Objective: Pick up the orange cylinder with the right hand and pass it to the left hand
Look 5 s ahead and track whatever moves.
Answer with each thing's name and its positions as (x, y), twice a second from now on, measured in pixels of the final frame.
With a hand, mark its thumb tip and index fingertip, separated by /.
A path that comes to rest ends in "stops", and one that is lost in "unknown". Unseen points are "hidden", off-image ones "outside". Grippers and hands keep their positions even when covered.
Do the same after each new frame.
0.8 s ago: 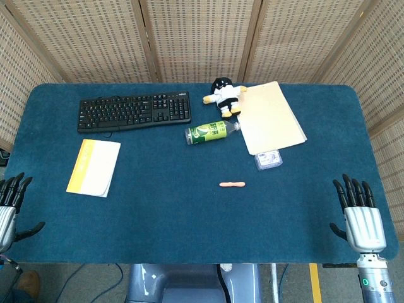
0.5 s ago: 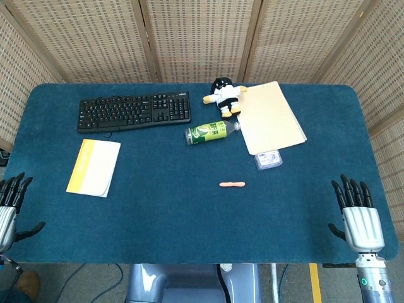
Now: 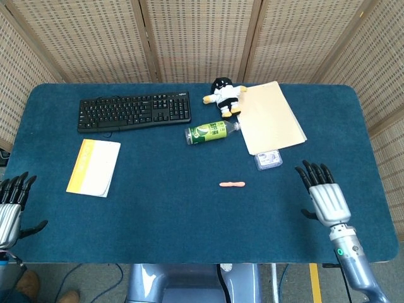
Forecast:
orange cylinder: (232, 184) (232, 184) (232, 184) (232, 184) (232, 185) (230, 184) (214, 176) (196, 166) (190, 163) (191, 165) (190, 167)
left robot hand: (47, 222)/(35, 177) (49, 220)/(39, 176) (50, 219)/(40, 175) (50, 219)/(40, 175) (50, 220)/(40, 175) (49, 219)/(40, 175) (59, 205)/(55, 162) (94, 183)/(102, 145) (137, 173)/(149, 147) (166, 174)/(174, 156) (183, 175)/(190, 160)
right robot hand: (302, 210)/(296, 168) (261, 194)/(255, 169) (239, 188)/(235, 175) (236, 188)/(232, 179) (236, 187)/(233, 180) (235, 185)/(231, 179) (218, 178)/(216, 171) (199, 169)/(198, 163) (193, 166)/(192, 160) (195, 167)/(194, 161) (194, 169)/(193, 163)

